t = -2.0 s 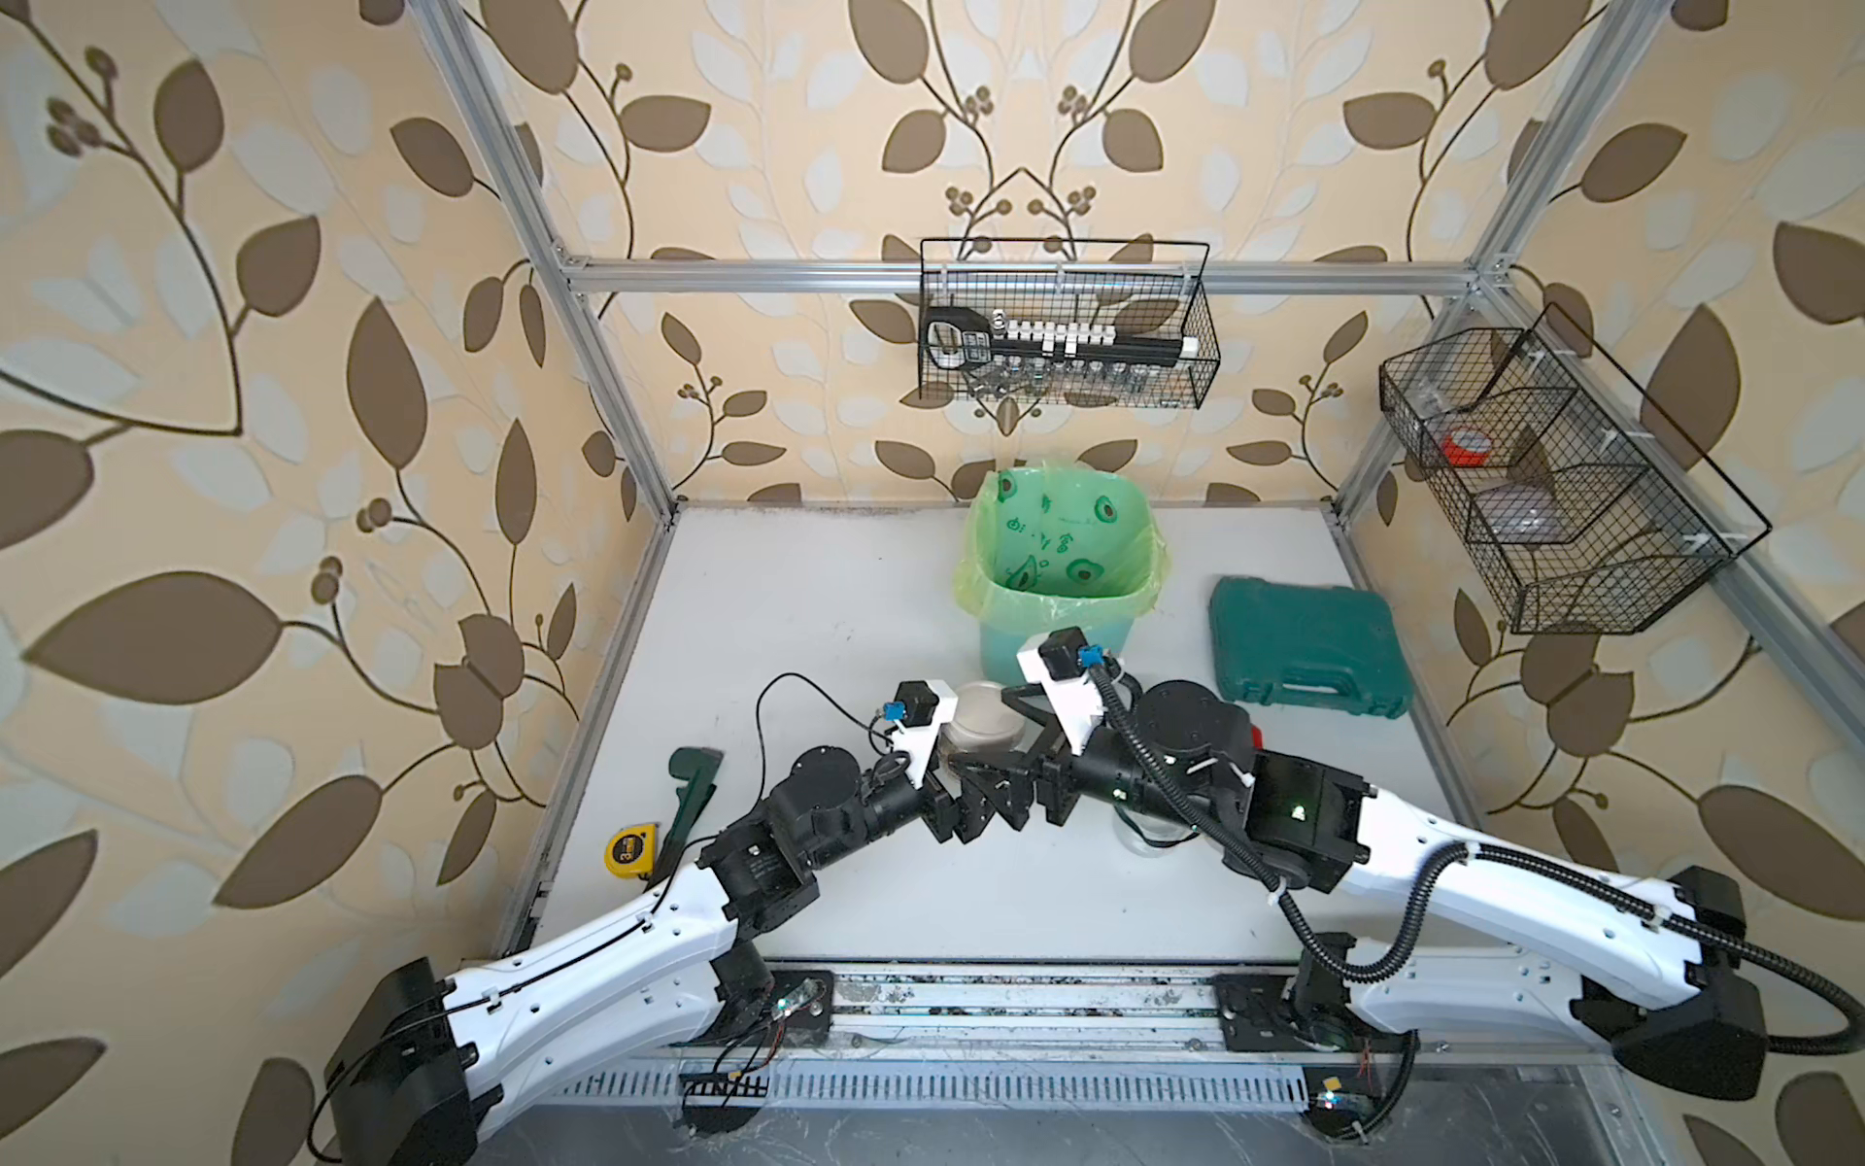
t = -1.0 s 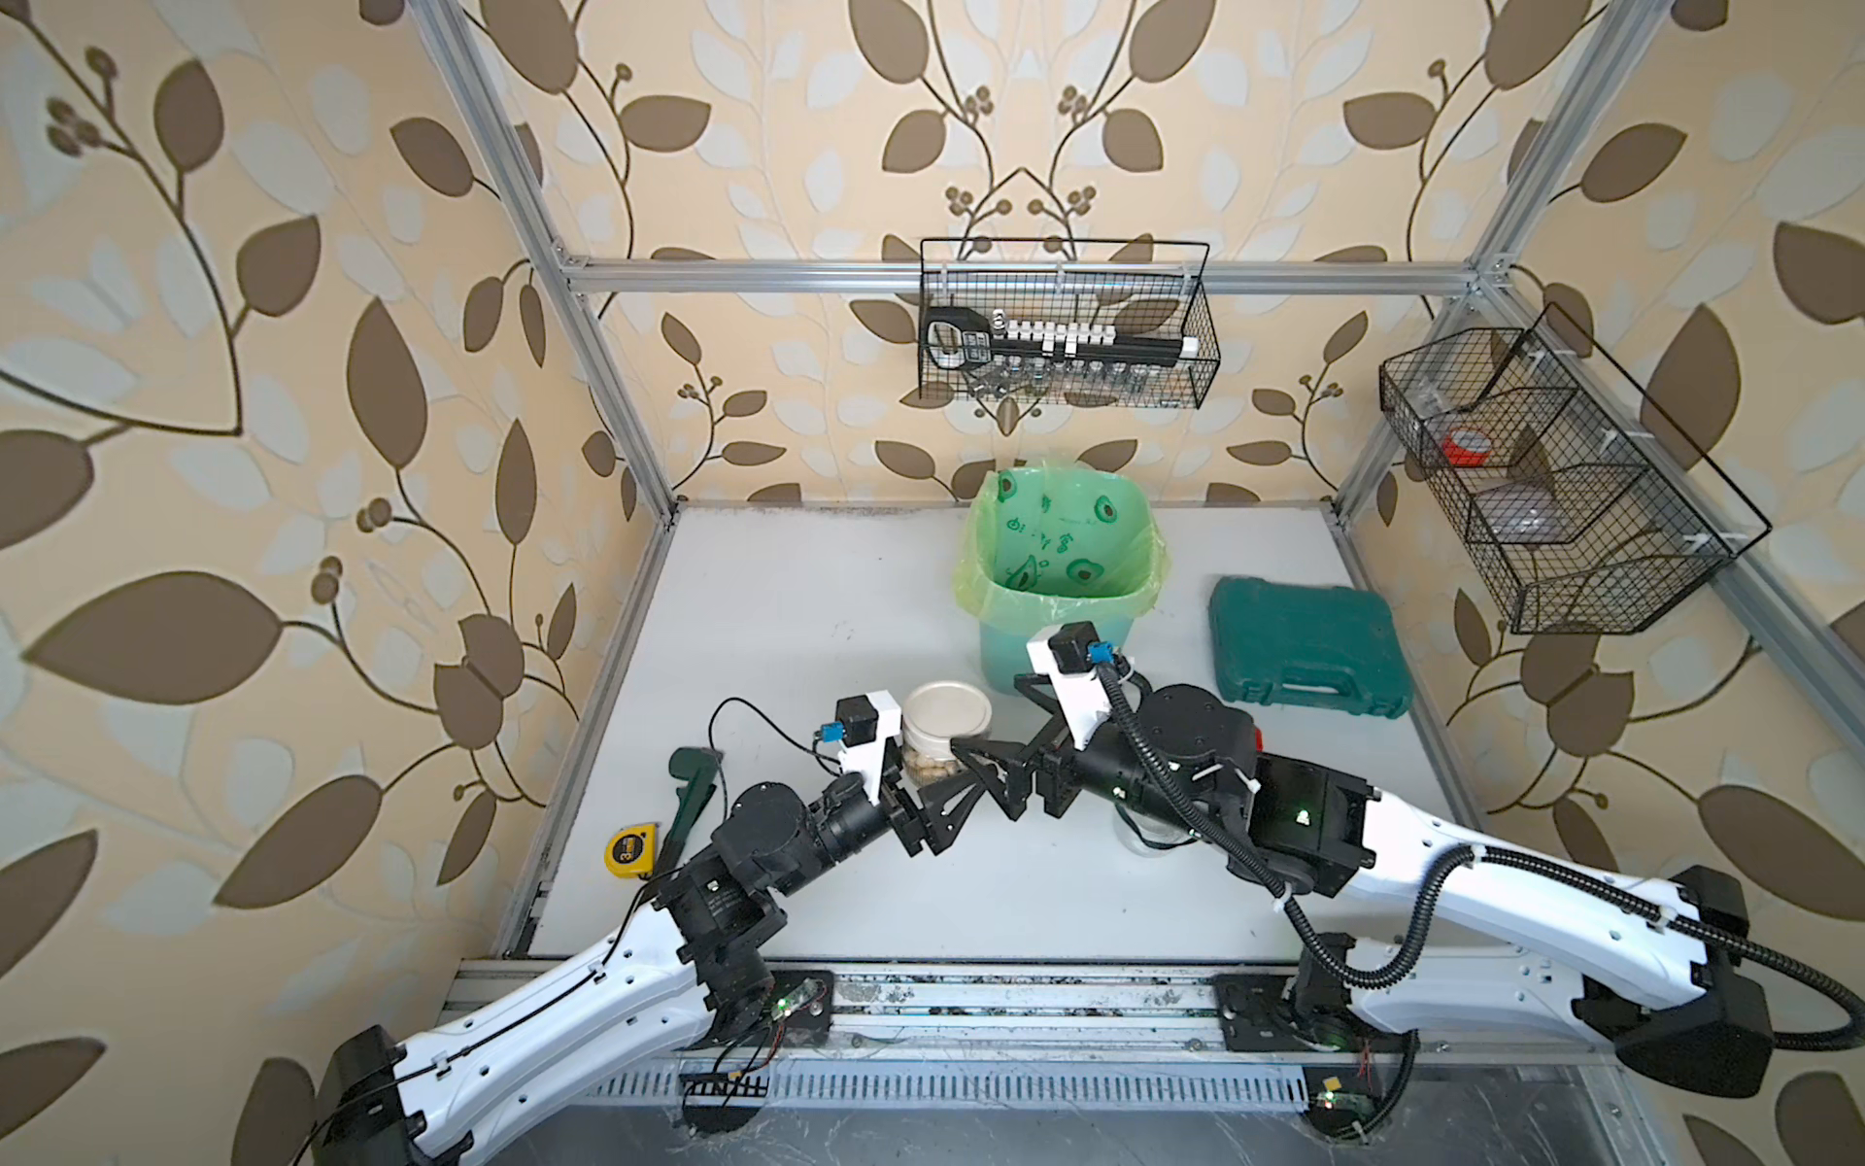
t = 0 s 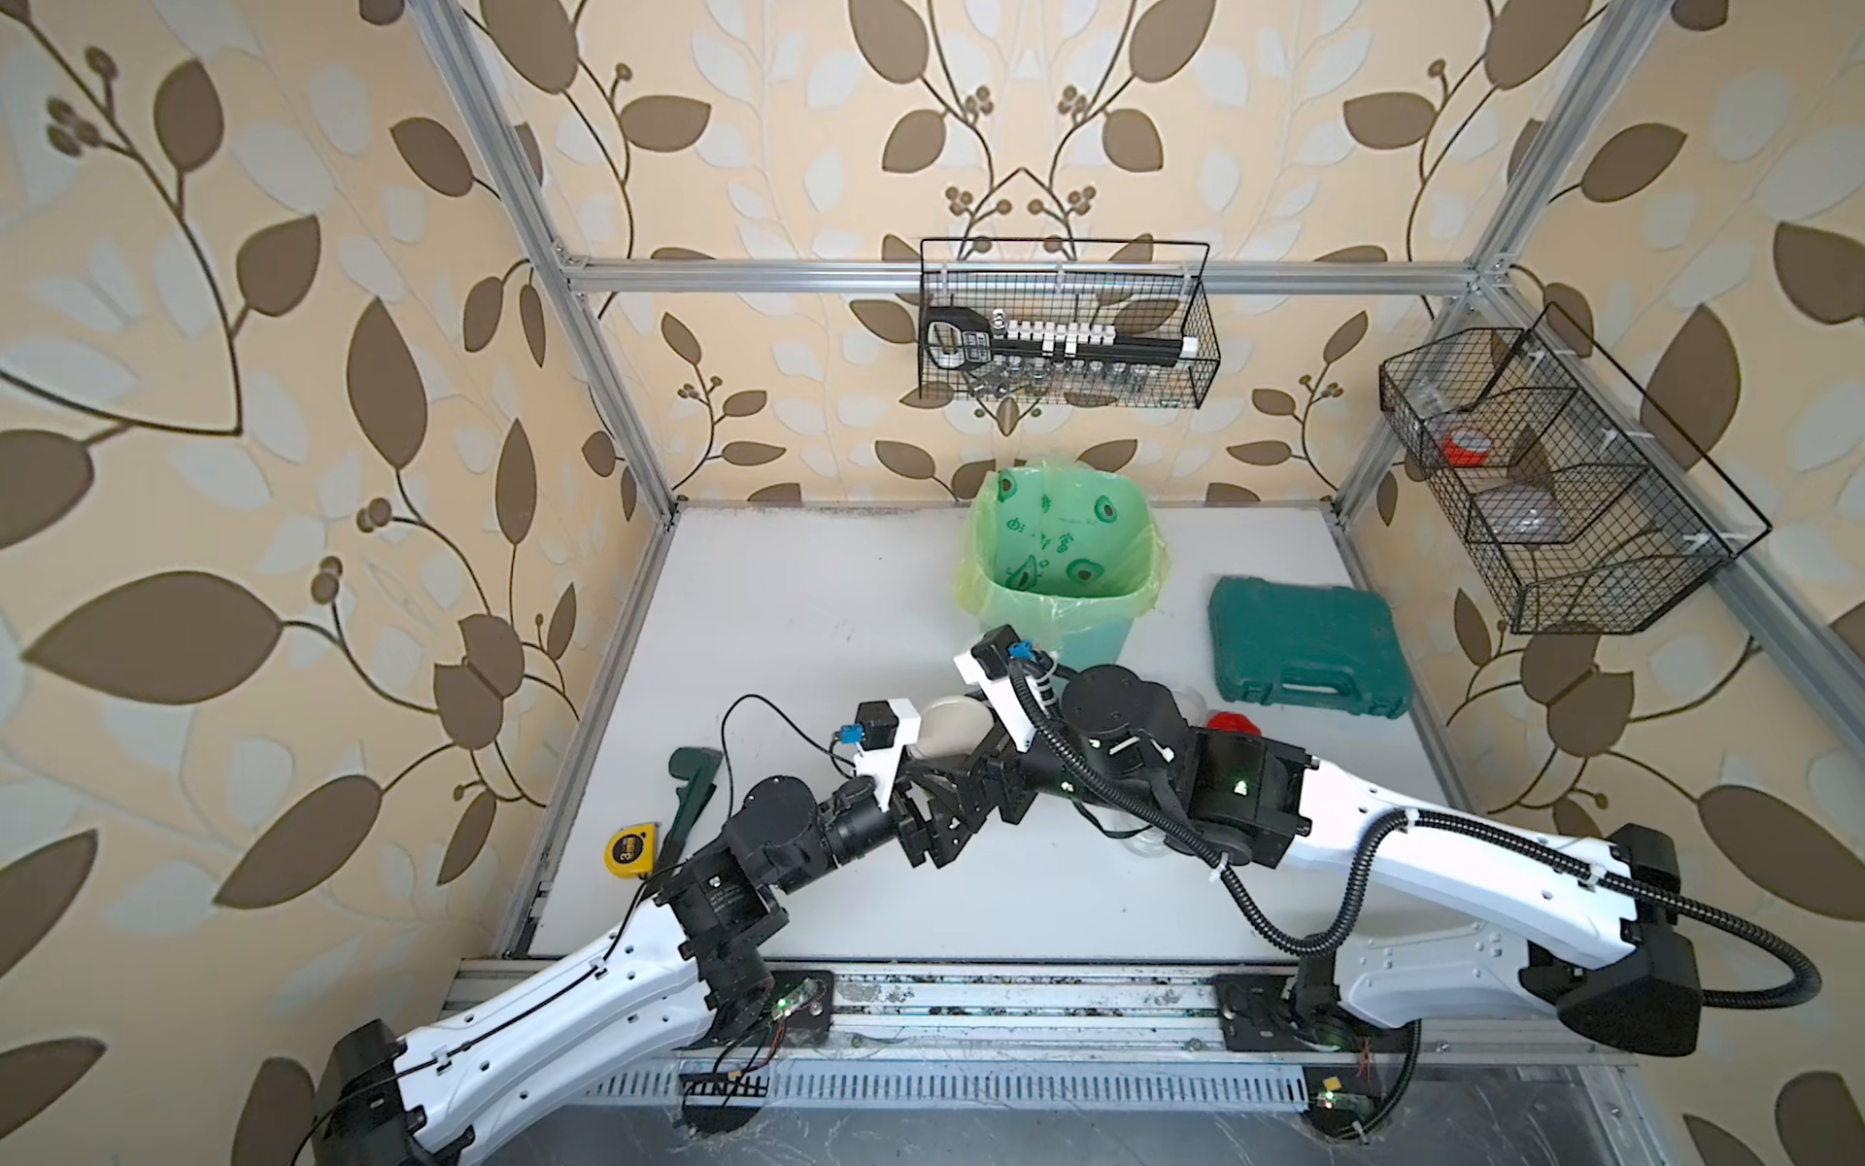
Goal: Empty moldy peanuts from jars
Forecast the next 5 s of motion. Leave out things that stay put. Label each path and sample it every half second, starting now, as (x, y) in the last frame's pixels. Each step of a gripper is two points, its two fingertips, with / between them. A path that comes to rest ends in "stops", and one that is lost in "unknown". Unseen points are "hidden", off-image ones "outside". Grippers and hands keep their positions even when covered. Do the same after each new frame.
clear jar with peanuts: (950, 752) (959, 752) (966, 750) (977, 763) (988, 784) (990, 801) (974, 768) (962, 755) (957, 753) (947, 754) (932, 752)
beige jar lid: (953, 729) (965, 729) (972, 726) (982, 741) (997, 764) (996, 783) (980, 746) (968, 732) (963, 730) (949, 732) (932, 732)
robot's left gripper: (962, 729)/(1001, 783) (971, 732)/(1009, 787) (977, 730)/(1015, 786) (977, 734)/(1015, 791) (1005, 766)/(1027, 834) (1021, 796)/(1028, 870) (993, 746)/(1022, 811) (971, 729)/(1011, 787) (967, 729)/(1007, 787) (955, 732)/(992, 791) (943, 728)/(983, 786)
robot's right gripper: (909, 769)/(964, 705) (920, 765)/(972, 707) (931, 755)/(979, 704) (933, 761)/(978, 710) (966, 803)/(983, 742) (980, 838)/(980, 769) (975, 802)/(1001, 727) (949, 788)/(998, 717) (933, 765)/(989, 704) (940, 765)/(995, 703) (984, 733)/(1041, 681)

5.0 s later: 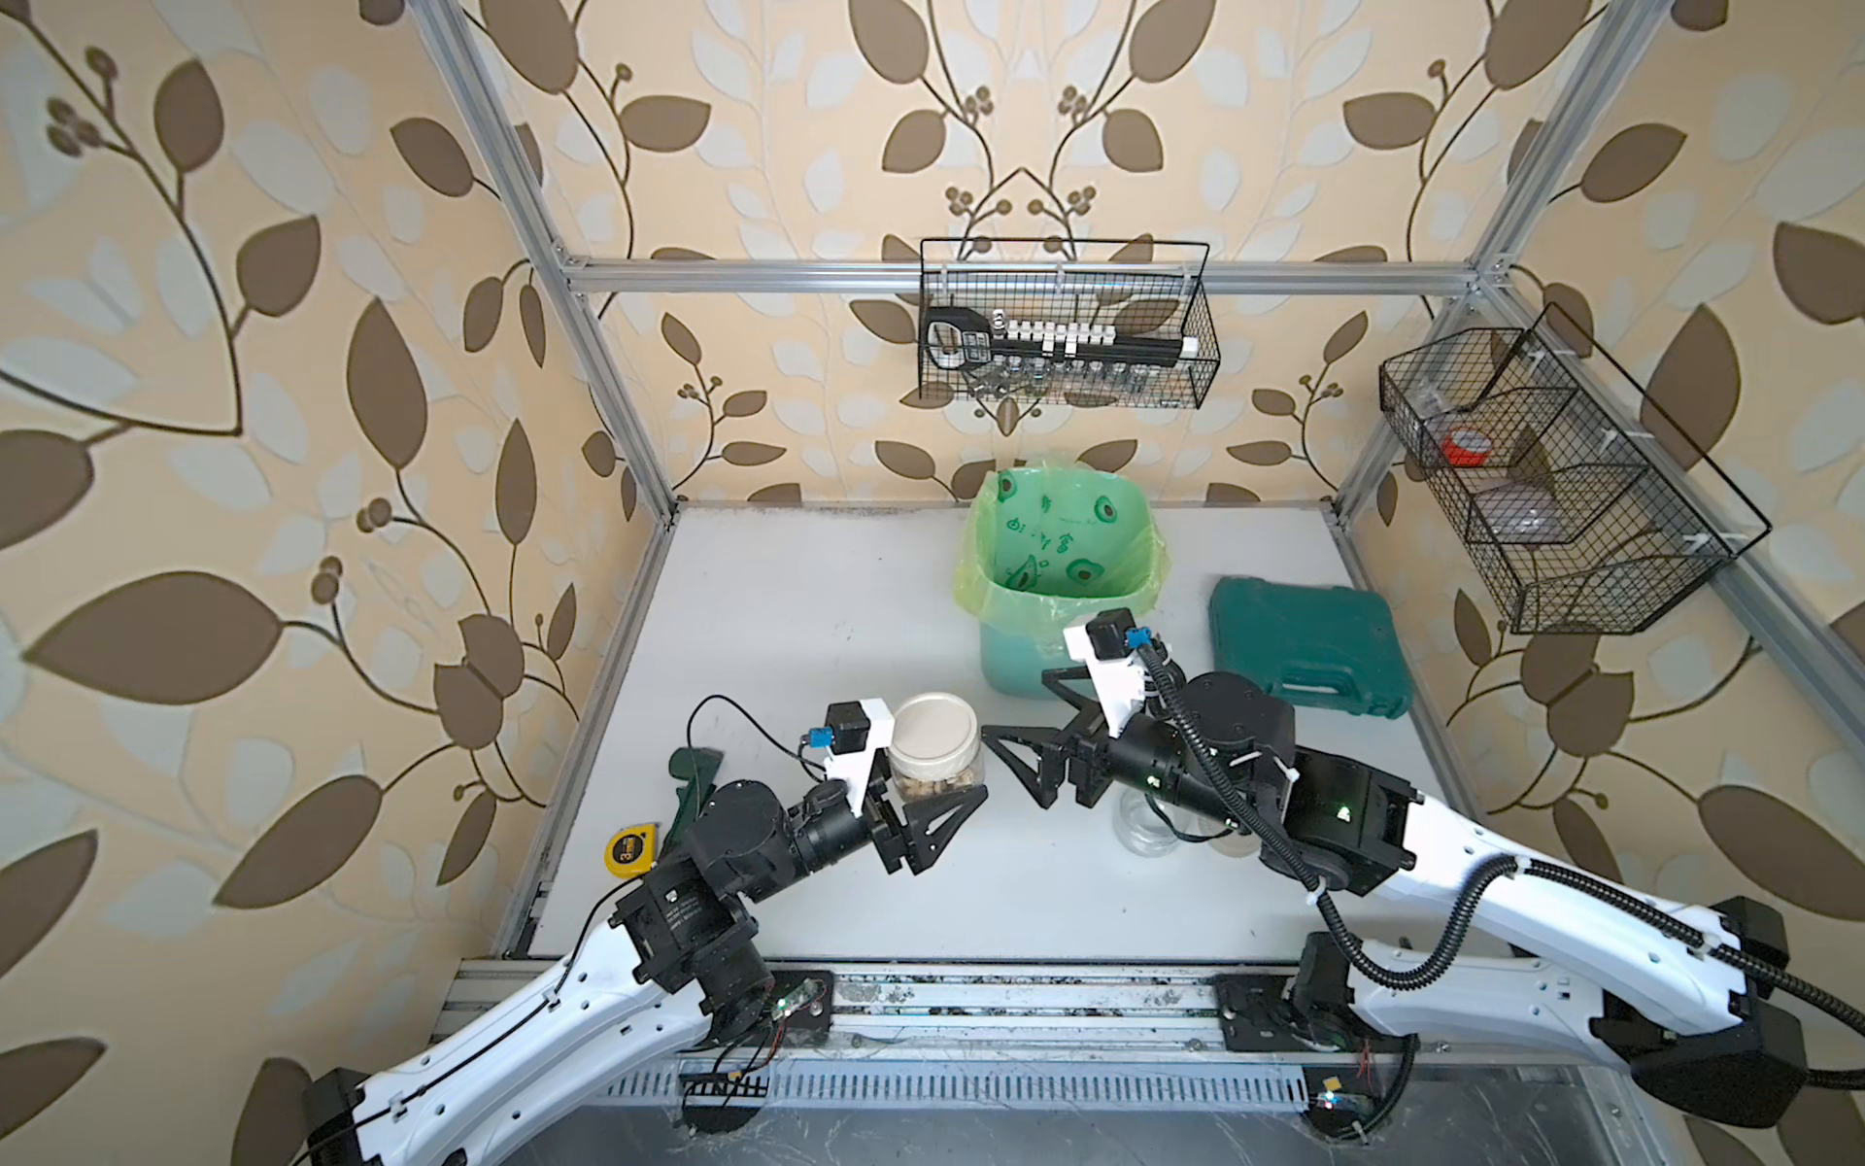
clear jar with peanuts: (932, 752) (959, 752) (957, 752) (945, 752) (935, 750) (932, 746) (880, 733) (823, 730) stops
robot's left gripper: (943, 728)/(983, 786) (961, 735)/(1002, 788) (960, 734)/(1001, 788) (953, 728)/(993, 785) (945, 726)/(985, 784) (945, 727)/(986, 784) (874, 707)/(931, 743) (813, 714)/(878, 737) stops
robot's right gripper: (984, 733)/(1041, 681) (954, 768)/(1003, 707) (919, 769)/(974, 707) (918, 773)/(973, 710) (954, 754)/(1008, 693) (995, 747)/(1046, 688) (1008, 725)/(1067, 684) (938, 779)/(983, 748) (898, 772)/(934, 746) (913, 789)/(930, 776) (938, 784)/(940, 782)

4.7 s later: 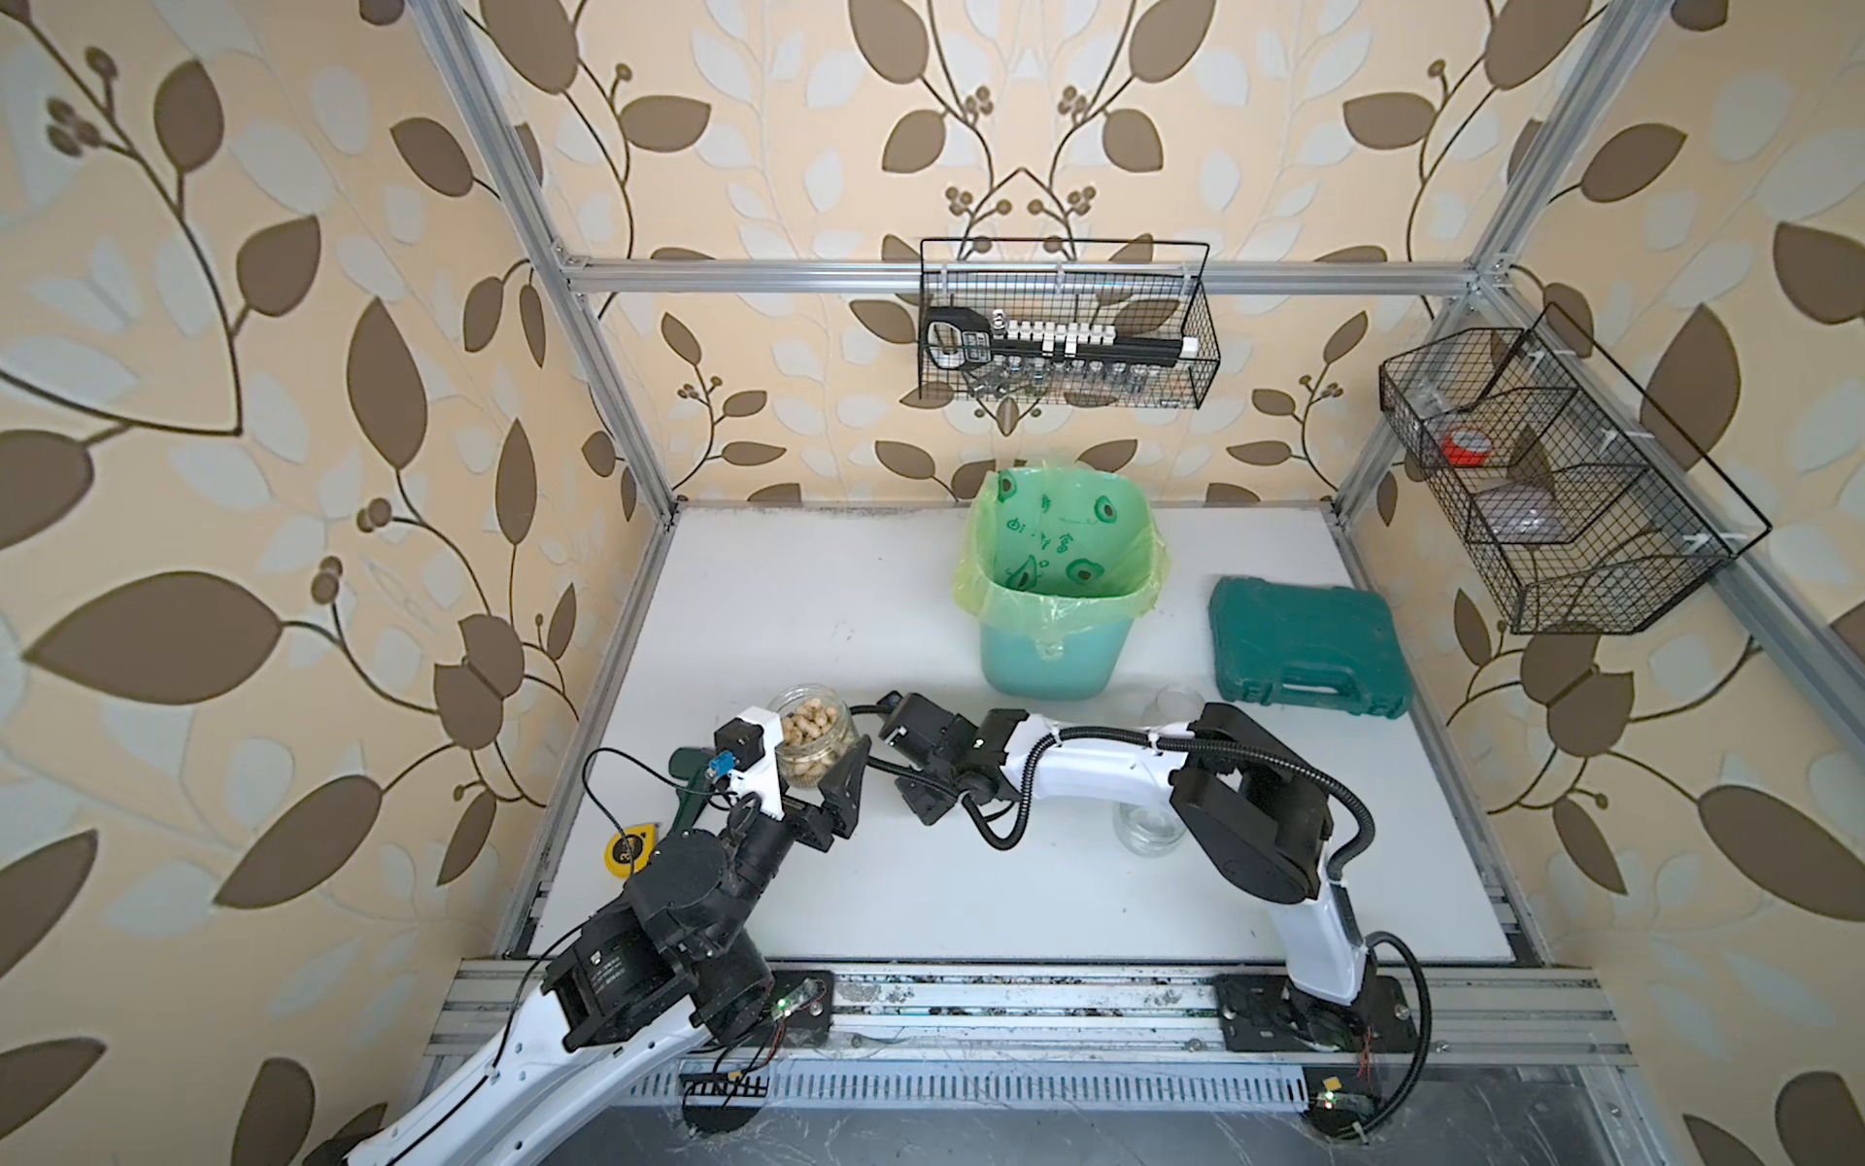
clear jar with peanuts: (810, 732) (830, 732) (891, 732) (940, 726) (950, 726) (953, 729) (950, 736) (945, 745) (946, 752) stops
beige jar lid: hidden hidden (1151, 711) hidden hidden (1292, 767) stops
robot's left gripper: (800, 717)/(866, 739) (799, 716)/(866, 738) (875, 715)/(935, 751) (940, 708)/(992, 750) (946, 706)/(996, 749) (950, 711)/(999, 757) (958, 716)/(1003, 768) (950, 717)/(993, 774) (956, 724)/(995, 784) (972, 735)/(1008, 800) (963, 735)/(999, 803)
robot's right gripper: (922, 783)/(927, 780) (958, 781)/(961, 779) (1118, 723)/(1121, 722) (1285, 720)/(1289, 722) (1285, 742)/(1289, 744) (1258, 735)/(1291, 753) (1253, 672)/(1317, 703) (1223, 663)/(1260, 678) (1177, 689)/(1198, 696) (1003, 810)/(1015, 797) (991, 774)/(1001, 773)

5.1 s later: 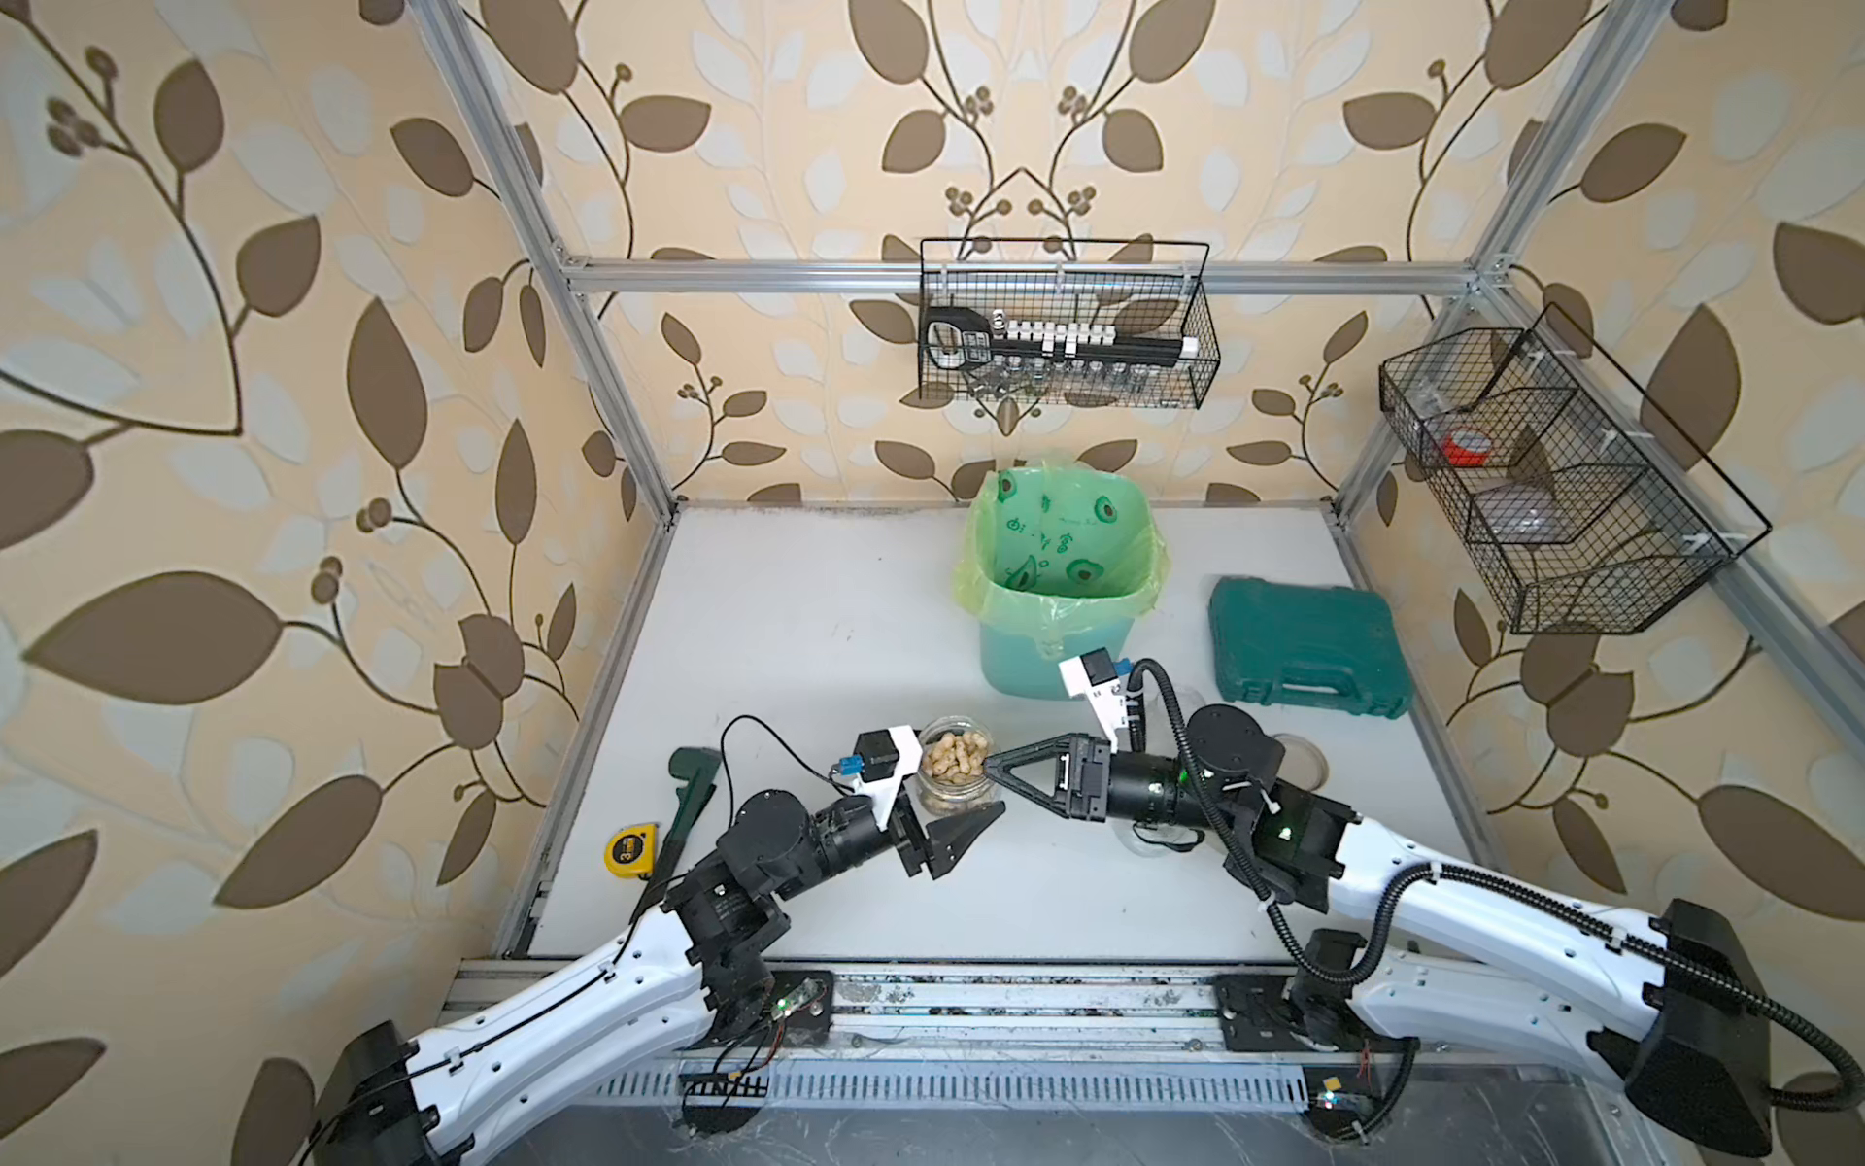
clear jar with peanuts: (953, 767) (951, 767) (953, 765) (957, 766) (963, 766) (998, 743) (1076, 697) (1133, 606) (1136, 537) (1117, 523) (1096, 524)
robot's left gripper: (965, 735)/(1001, 803) (965, 736)/(1002, 803) (967, 733)/(1005, 801) (966, 735)/(1004, 801) (967, 735)/(1008, 807) (969, 721)/(1015, 800) (972, 726)/(1015, 808) (957, 723)/(1006, 799) stops
robot's right gripper: (986, 767)/(996, 771) (967, 760)/(977, 770) (968, 749)/(977, 764) (960, 747)/(972, 764) (961, 749)/(977, 766) (998, 722)/(1013, 736) (1078, 682)/(1096, 697) (1146, 585)/(1178, 598) (1145, 507)/(1187, 522) (1129, 471)/(1176, 479) (1082, 496)/(1136, 489)

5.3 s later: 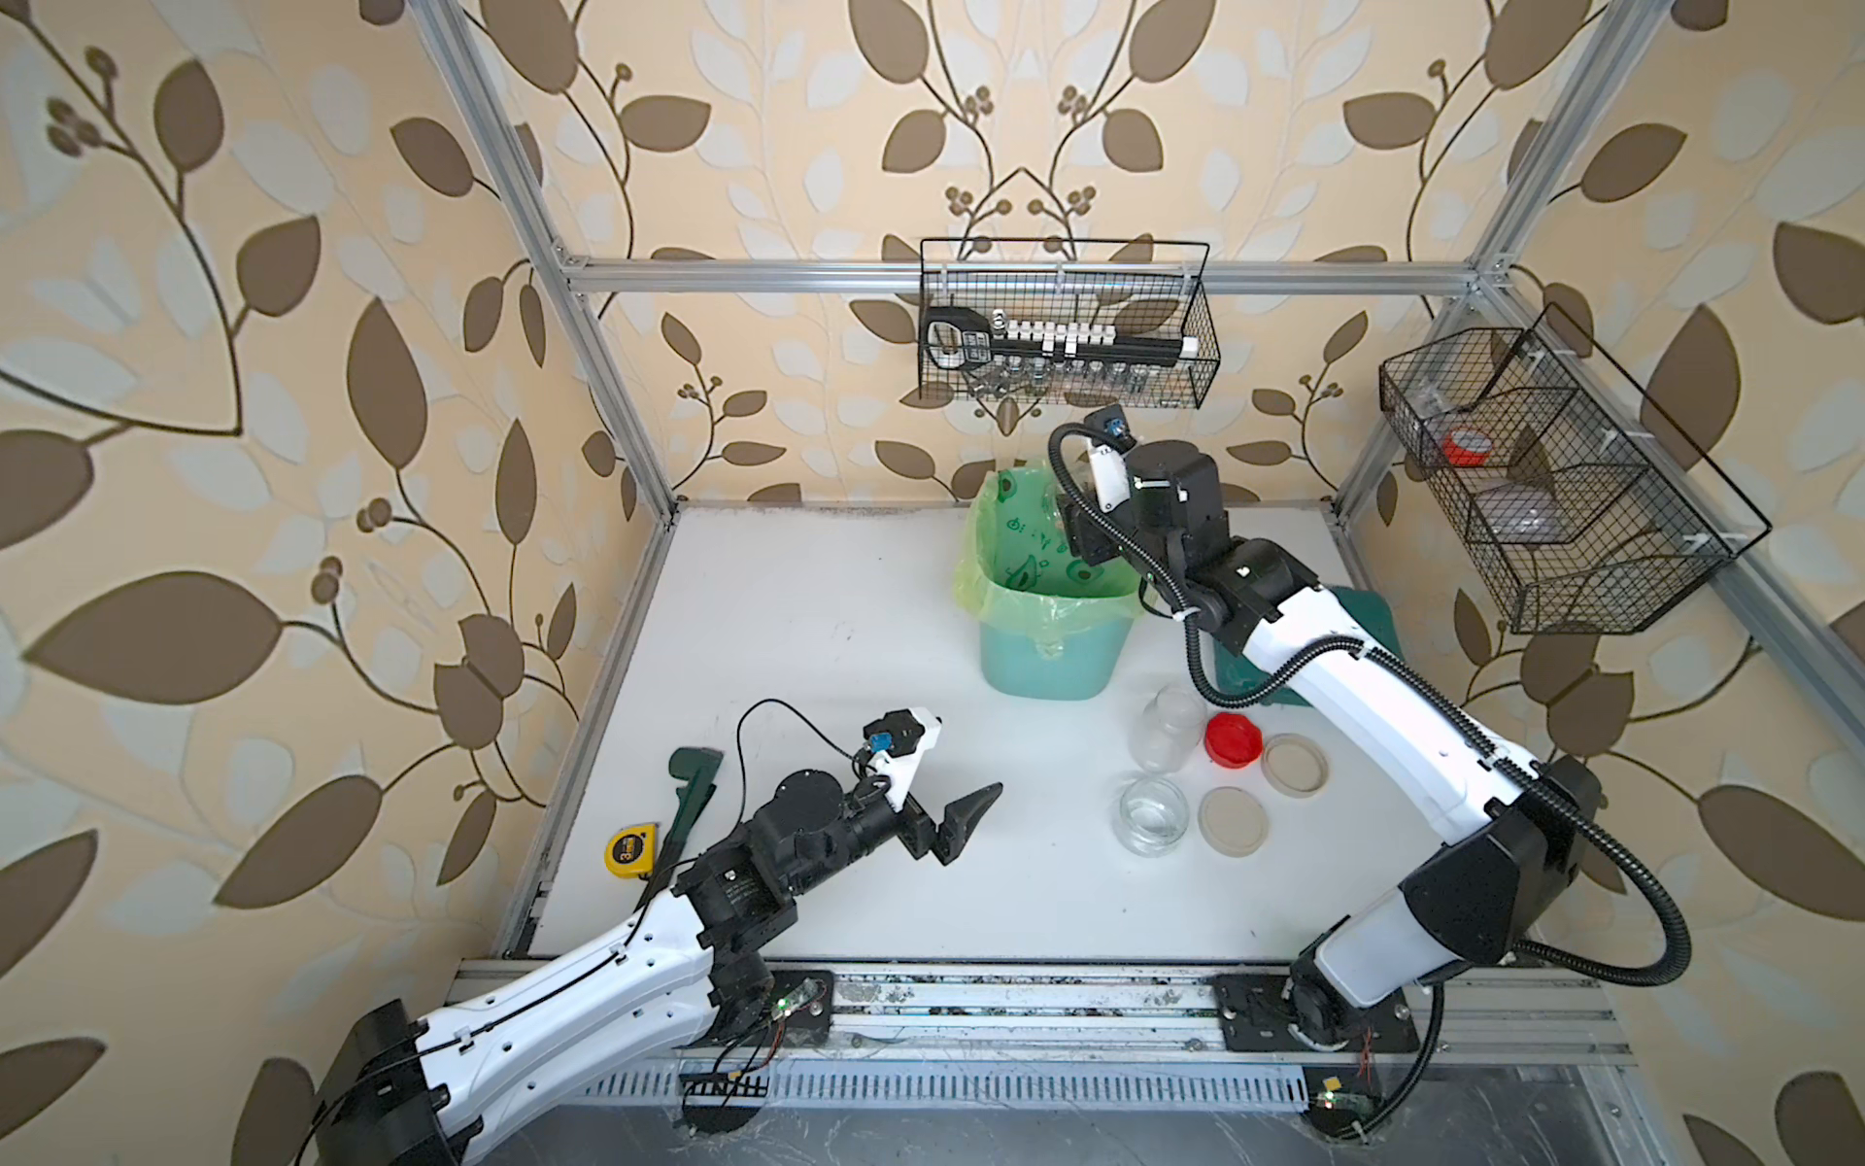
clear jar with peanuts: (1084, 525) hidden (1084, 531) (1126, 505) (1130, 508) (1134, 510) (1110, 522) hidden hidden hidden hidden
robot's left gripper: (942, 725)/(999, 787) (941, 724)/(998, 786) (941, 724)/(998, 786) (941, 724)/(998, 785) (931, 716)/(996, 763) (911, 709)/(979, 752) stops
robot's right gripper: (1063, 497)/(1119, 476) (1055, 503)/(1108, 470) (1064, 501)/(1119, 473) (1127, 482)/(1179, 479) (1134, 485)/(1172, 494) (1139, 491)/(1188, 491) (1087, 503)/(1144, 484) (1082, 503)/(1139, 478) (1078, 506)/(1133, 478) (1074, 512)/(1125, 480) (1069, 510)/(1118, 477)

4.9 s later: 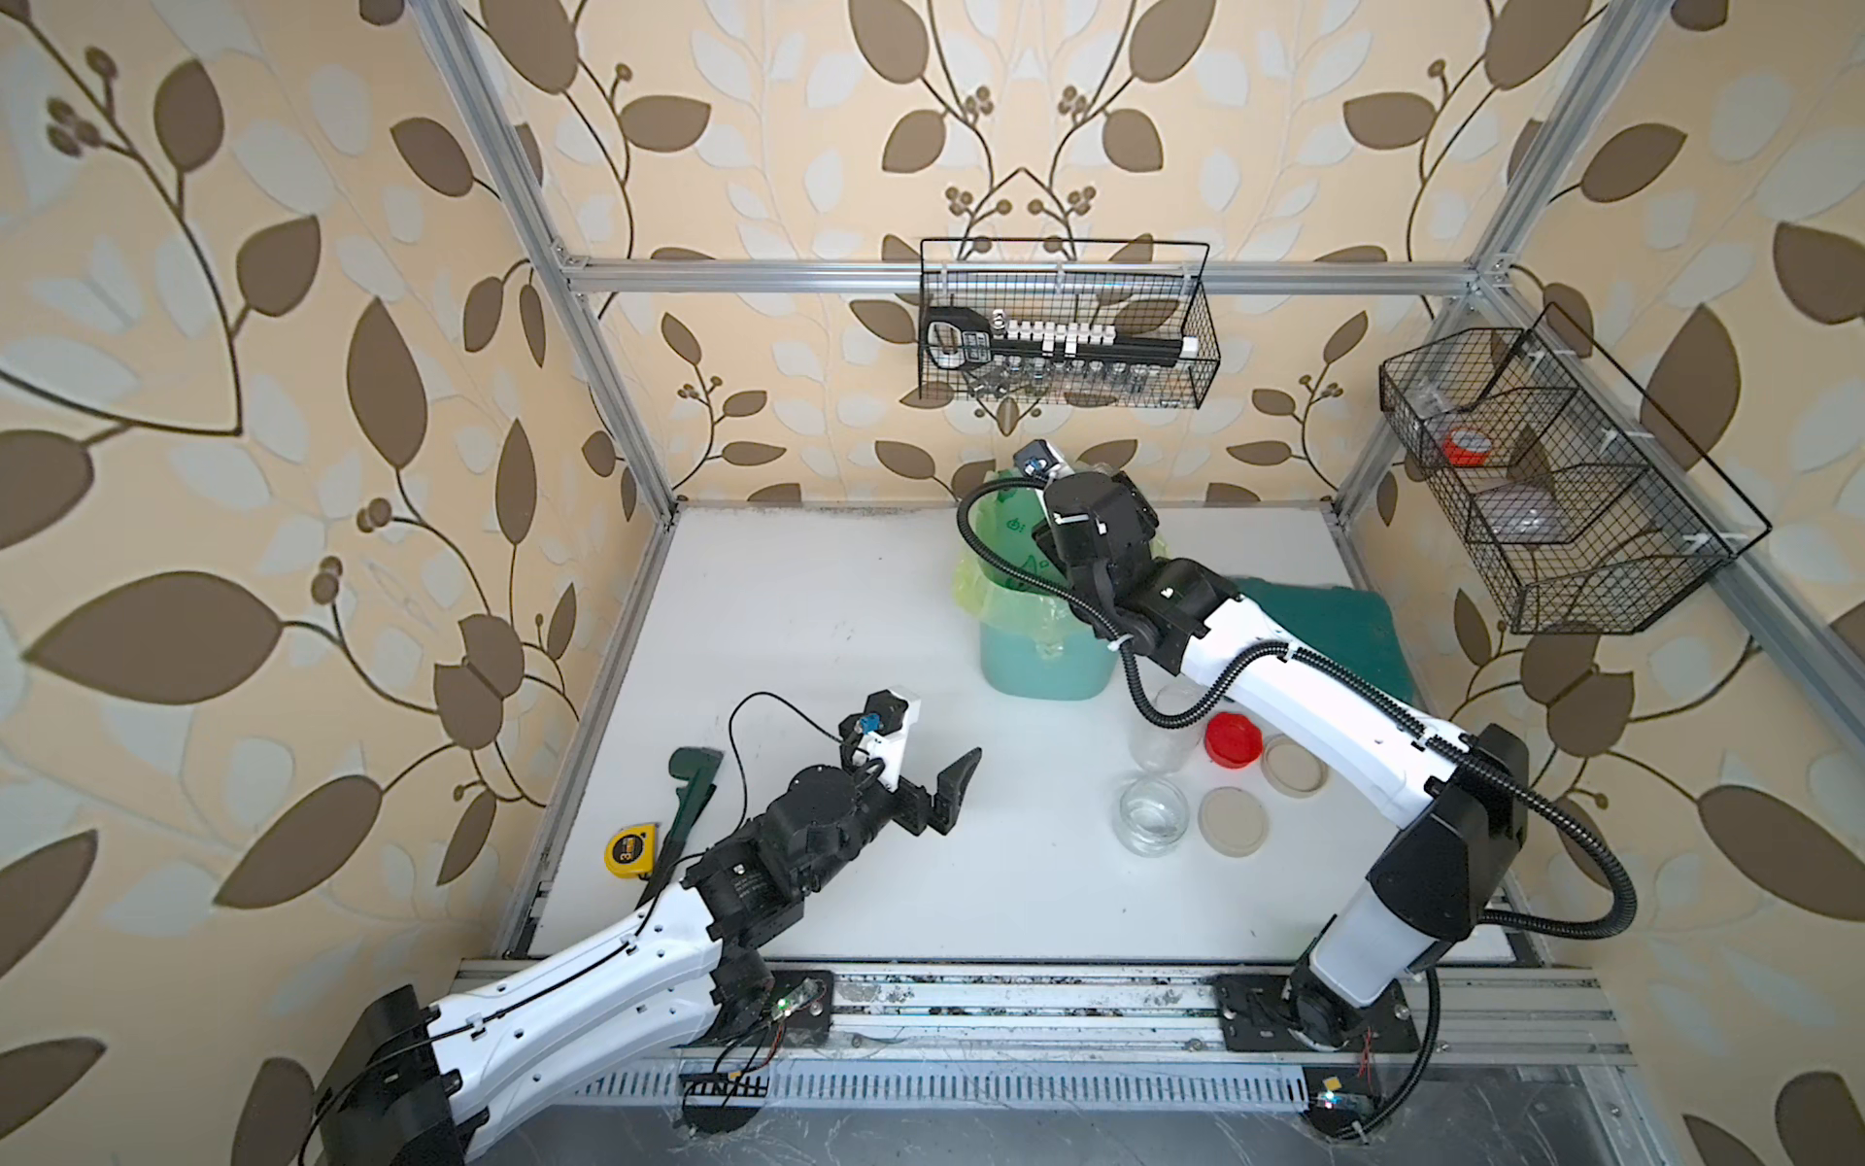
clear jar with peanuts: hidden hidden hidden hidden (1142, 504) (1141, 527) (1144, 563) (1151, 638) (1140, 689) (1113, 708) (1093, 720)
robot's left gripper: (910, 711)/(978, 753) (910, 711)/(978, 753) (910, 711)/(978, 754) (909, 711)/(978, 753) (909, 711)/(978, 753) (910, 711)/(978, 753) (909, 710)/(978, 752) (924, 715)/(979, 751) (959, 710)/(1005, 742) (986, 702)/(1038, 728) (993, 702)/(1042, 722)
robot's right gripper: (1067, 509)/(1117, 476) (1064, 513)/(1111, 478) (1050, 519)/(1093, 480) (1068, 516)/(1121, 485) (1139, 487)/(1191, 482) (1147, 504)/(1189, 504) (1149, 537)/(1181, 538) (1159, 621)/(1183, 620) (1151, 674)/(1174, 666) (1102, 707)/(1127, 691) (1077, 718)/(1114, 700)

